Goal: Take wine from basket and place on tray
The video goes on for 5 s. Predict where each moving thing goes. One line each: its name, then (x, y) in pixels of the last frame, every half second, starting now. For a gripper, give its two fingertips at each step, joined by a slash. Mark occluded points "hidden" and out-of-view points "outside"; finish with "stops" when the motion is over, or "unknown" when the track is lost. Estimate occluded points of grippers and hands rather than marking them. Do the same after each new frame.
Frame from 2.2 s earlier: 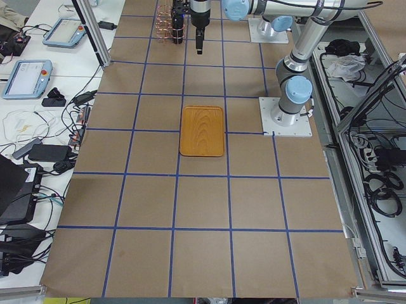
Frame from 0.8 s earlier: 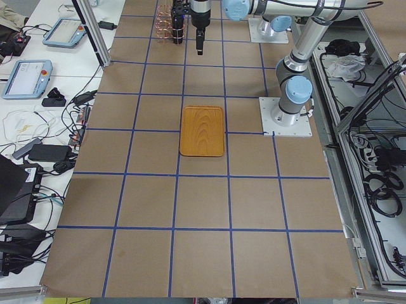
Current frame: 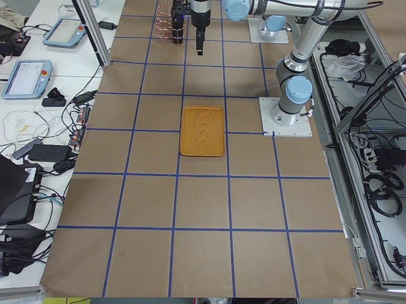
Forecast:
dark wine bottle: (178, 15) (177, 12) (177, 9) (176, 7) hidden hidden hidden (214, 1) (212, 10) (204, 30) (197, 48)
robot's right gripper: outside outside outside outside outside outside outside outside outside (203, 7)/(205, 4) (196, 28)/(198, 25)

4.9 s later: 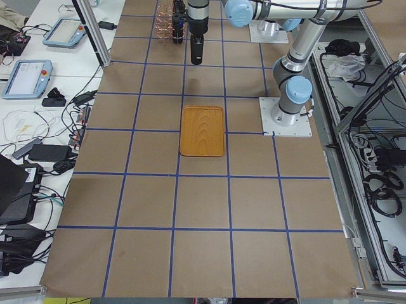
dark wine bottle: (197, 46) (199, 53) (201, 60) (201, 65) (201, 69) (201, 71) stops
robot's left gripper: (199, 62)/(198, 49) (199, 62)/(198, 49) (199, 62)/(199, 49) (198, 62)/(198, 49) (198, 65)/(198, 51) (198, 67)/(198, 53) (199, 68)/(199, 55) (199, 67)/(199, 53) (199, 53)/(200, 39) (201, 49)/(203, 36) (205, 58)/(207, 46)
robot's right gripper: (197, 25)/(199, 21) (197, 38)/(199, 34) (199, 42)/(202, 39) (201, 46)/(204, 43) (201, 52)/(204, 49) (201, 54)/(206, 49) (199, 49)/(208, 41) (199, 19)/(206, 11) outside outside outside

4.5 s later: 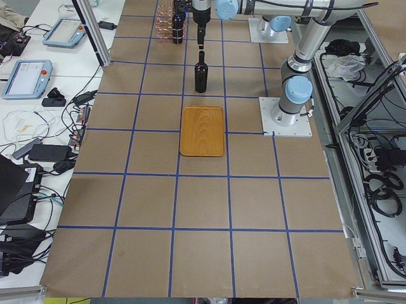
dark wine bottle: (201, 73) (201, 73) (201, 73) (201, 73) (201, 73) (201, 73) (201, 72) (198, 81) (196, 92) (194, 102) (199, 110)
robot's left gripper: (201, 48)/(203, 36) (205, 58)/(207, 46) (201, 61)/(203, 49) (200, 63)/(202, 52) (202, 65)/(204, 56) (203, 65)/(204, 57) (203, 63)/(203, 59) (201, 61)/(202, 57) (195, 70)/(196, 65) (195, 92)/(197, 87) (200, 102)/(202, 97)

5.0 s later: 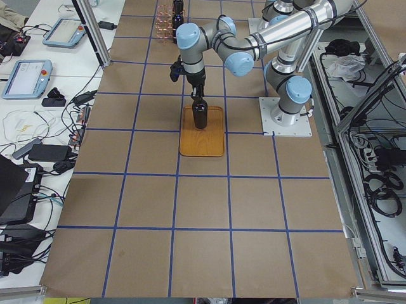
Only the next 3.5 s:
robot's left gripper: (201, 102)/(202, 97) (202, 106)/(203, 101) (202, 109)/(203, 103) (204, 107)/(206, 93) (202, 85)/(202, 70) (202, 64)/(203, 50) (202, 54)/(203, 41) (202, 53)/(203, 40)

